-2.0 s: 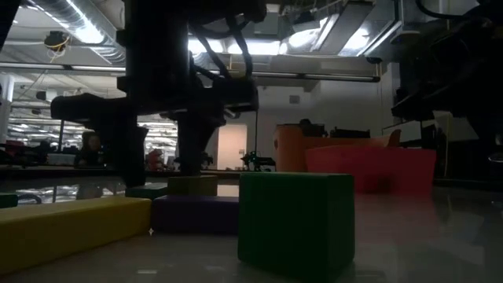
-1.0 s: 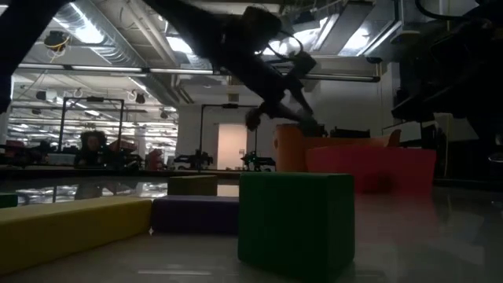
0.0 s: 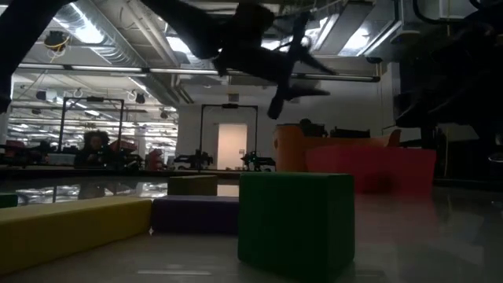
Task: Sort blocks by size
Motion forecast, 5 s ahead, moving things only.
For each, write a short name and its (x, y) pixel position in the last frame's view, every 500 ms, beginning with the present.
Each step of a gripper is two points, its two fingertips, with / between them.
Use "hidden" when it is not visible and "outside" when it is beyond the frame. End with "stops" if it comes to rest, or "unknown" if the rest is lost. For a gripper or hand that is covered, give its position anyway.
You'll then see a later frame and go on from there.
small yellow block: (193, 187) (193, 187) (193, 187) (193, 187) (198, 187) (203, 187) (205, 187) (208, 187) (281, 145) (351, 104) hidden
robot's left gripper: (330, 92)/(336, 76) (333, 95)/(351, 75) (169, 108)/(204, 94) (171, 156)/(226, 127) (188, 172)/(240, 150) (162, 172)/(219, 153) (189, 181)/(231, 169) (187, 204)/(225, 197) (325, 135)/(330, 131) (325, 93)/(328, 88) (312, 100)/(320, 89)
robot's right gripper: (431, 113)/(401, 119) (430, 113)/(400, 119) (431, 114)/(401, 120) (433, 118)/(403, 124) (434, 120)/(403, 125) (435, 122)/(404, 127) (435, 122)/(404, 127) (434, 121)/(404, 126) (435, 119)/(405, 127) (452, 72)/(413, 92) (458, 22)/(414, 51)

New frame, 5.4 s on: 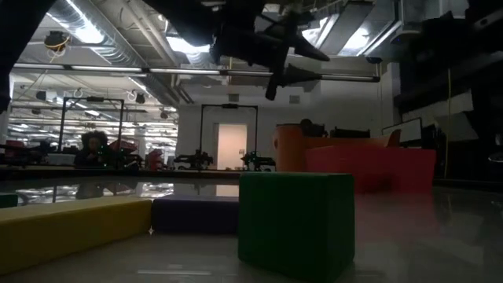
green cube: (296, 225) (296, 225) (296, 225) (290, 224) (273, 221) (270, 220) (288, 179) (306, 139) (324, 98) (332, 111) (340, 124)
flat purple block: (217, 215) (217, 215) (217, 215) (217, 215) (219, 215) (221, 214) (225, 213) (228, 213) stops
robot's left gripper: (322, 76)/(329, 61) (302, 99)/(312, 84) (268, 110)/(281, 98) (237, 81)/(254, 56) (191, 41)/(209, 2) (182, 29)/outside (182, 29)/outside (181, 30)/outside stops
robot's right gripper: outside/(430, 16) outside/(402, 38) outside/(373, 6) (425, 70)/(277, 72) (321, 150)/(216, 131) (320, 182)/(229, 160) (321, 239)/(245, 211) (317, 225)/(252, 204) (341, 104)/(301, 99) (350, 106)/(337, 96) (356, 130)/(348, 124)

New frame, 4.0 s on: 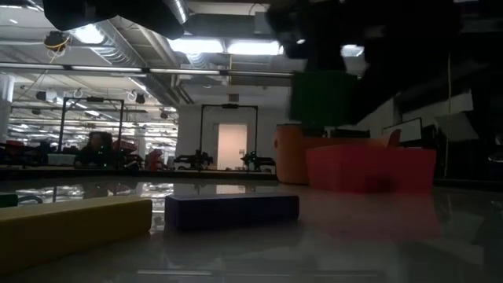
green cube: (324, 98) (332, 111) (340, 124) (345, 134) (343, 133) (343, 133) hidden hidden hidden hidden hidden
long flat green block: (6, 202) (6, 202) (6, 202) (6, 202) (6, 202) (6, 202) (6, 202) (6, 202) (11, 202) (23, 201) (130, 193)
robot's left gripper: (182, 30)/outside (182, 30)/outside (182, 32)/outside (72, 8)/outside (4, 64)/outside (2, 86)/outside (36, 134)/outside (6, 167)/outside (9, 201)/outside (27, 202)/outside (163, 191)/(163, 194)
robot's right gripper: (341, 104)/(301, 99) (350, 106)/(337, 96) (356, 130)/(348, 124) (359, 135)/(352, 131) (351, 132)/(347, 127) (350, 134)/(346, 129) (350, 135)/(346, 127) (353, 129)/(347, 122) (360, 87)/(355, 87) (381, 89)/(370, 99) (416, 67)/(383, 92)

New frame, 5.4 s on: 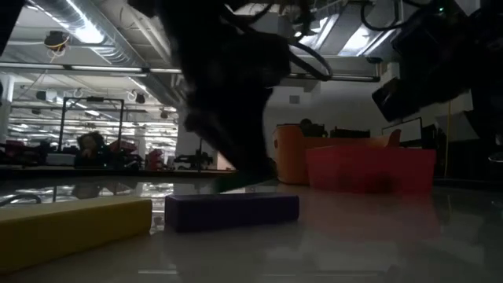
long flat green block: (242, 180) (306, 137) (320, 96) (312, 144) hidden hidden hidden hidden hidden hidden hidden
flat purple block: (232, 212) (232, 212) (232, 212) (232, 212) (232, 212) (232, 212) (232, 212) (232, 212) (289, 165) (346, 119) (339, 85)
robot's left gripper: (250, 176)/(259, 175) (317, 129)/(327, 124) (320, 92)/(327, 86) (301, 102)/(314, 95) (316, 87)/(329, 68) (281, 88)/(303, 60) (270, 165)/(300, 150) (260, 191)/(283, 195) (283, 199)/(293, 201) (355, 123)/(367, 117) (348, 80)/(356, 75)
robot's right gripper: (424, 79)/(387, 101) (427, 83)/(388, 102) (429, 86)/(387, 100) (438, 76)/(396, 93) (454, 62)/(405, 79) (409, 66)/(382, 79) (398, 83)/(378, 94) (400, 97)/(380, 107) (400, 96)/(380, 106) (403, 72)/(383, 84) (398, 78)/(381, 89)

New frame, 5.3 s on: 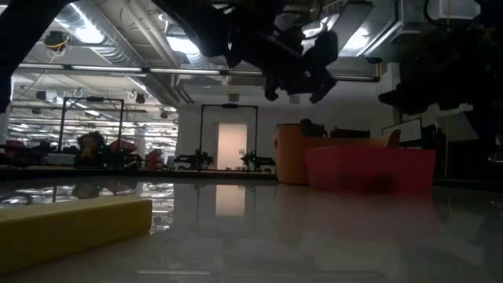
flat purple block: (322, 90) (306, 105) hidden hidden hidden hidden hidden hidden hidden hidden hidden
long yellow block: (69, 231) (69, 231) (69, 231) (69, 231) (69, 231) (69, 231) (69, 231) (68, 231) (95, 216) (261, 139) (337, 98)
robot's left gripper: (327, 87)/(335, 82) (309, 103)/(316, 99) (304, 108)/(311, 105) (306, 100)/(320, 91) (251, 67)/(275, 32) (64, 168)/(133, 127) (52, 210)/(124, 180) (68, 227)/(132, 207) (49, 259)/(78, 253) (294, 137)/(315, 124) (339, 86)/(347, 79)
robot's right gripper: (400, 88)/(383, 98) (402, 96)/(384, 105) (402, 96)/(384, 105) (403, 98)/(385, 108) (405, 106)/(387, 115) (408, 113)/(389, 121) (408, 113)/(389, 121) (408, 113)/(389, 121) (408, 113)/(389, 121) (408, 113)/(389, 121) (405, 106)/(387, 114)

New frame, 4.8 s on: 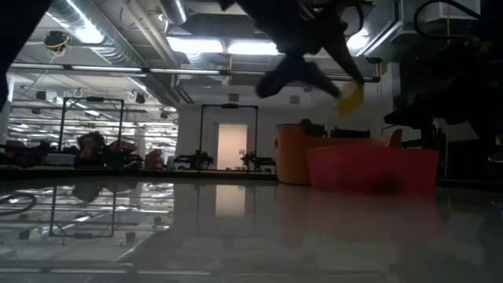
long yellow block: (351, 97) (321, 99) hidden hidden hidden hidden hidden hidden hidden hidden hidden
robot's left gripper: (344, 97)/(357, 86) (319, 91)/(326, 86) (307, 112)/(320, 103) (306, 48)/(317, 36) outside outside outside (151, 19)/(158, 22) (149, 69)/(155, 62) (148, 58)/(137, 37) (122, 19)/outside
robot's right gripper: (408, 113)/(389, 121) (403, 99)/(385, 108) (403, 99)/(385, 108) (408, 114)/(389, 121) (408, 96)/(390, 106) (411, 71)/(392, 83) stops

